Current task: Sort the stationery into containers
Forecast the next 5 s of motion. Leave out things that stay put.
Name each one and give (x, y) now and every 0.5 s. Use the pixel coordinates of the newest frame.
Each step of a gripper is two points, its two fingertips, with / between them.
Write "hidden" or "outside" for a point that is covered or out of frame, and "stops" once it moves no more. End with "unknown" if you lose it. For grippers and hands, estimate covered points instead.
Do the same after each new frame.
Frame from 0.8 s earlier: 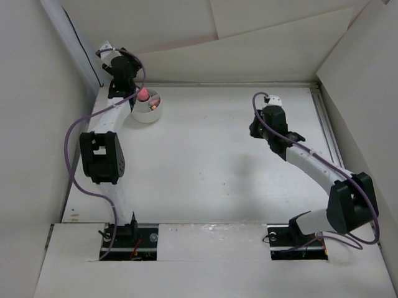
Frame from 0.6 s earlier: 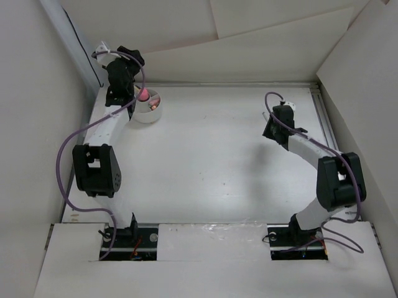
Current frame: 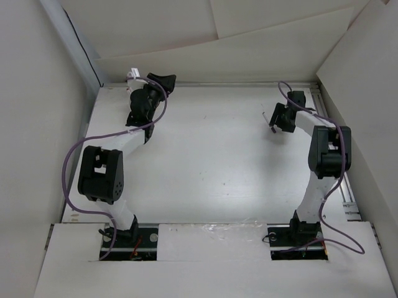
white marker with purple cap: (269, 122) (273, 121) (273, 124) (232, 123) (211, 131) (206, 137) (204, 140) (202, 140) (193, 133) (157, 103) (119, 90)
robot's left gripper: (167, 81)/(174, 76) (190, 88)/(198, 84) (200, 100)/(208, 96) (200, 117)/(209, 114) (190, 125)/(201, 121) (191, 129)/(202, 125) (197, 127)/(199, 126) (197, 126)/(199, 125) (188, 122)/(191, 121) (144, 90)/(146, 88) (97, 80)/(99, 77)
robot's right gripper: (271, 126)/(282, 130) (272, 127)/(276, 128) (274, 132)/(274, 132) (236, 125)/(236, 125) (215, 140)/(215, 140) (210, 144)/(210, 144) (208, 148)/(208, 148) (206, 148)/(211, 146) (207, 146)/(214, 142) (209, 144)/(217, 140) (210, 144)/(218, 140)

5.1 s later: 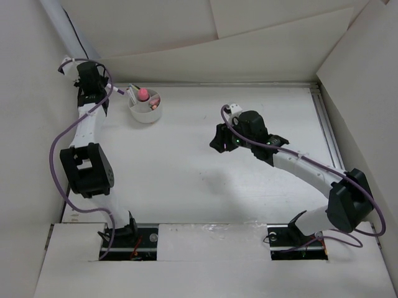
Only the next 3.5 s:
white marker with purple cap: (113, 88) (122, 92) hidden hidden hidden (132, 96) stops
robot's left gripper: (96, 80)/(98, 77) (106, 82)/(108, 80) (117, 80)/(119, 78) (116, 81)/(119, 79) (116, 89)/(127, 82) (100, 68)/(120, 51) (122, 119)/(139, 105) (134, 120)/(150, 112)
robot's right gripper: (210, 144)/(218, 140) (212, 141)/(220, 137) (213, 141)/(221, 138) (214, 140)/(222, 136) (215, 140)/(223, 137) (214, 139)/(224, 135) (213, 138)/(231, 133) (215, 137)/(233, 132)

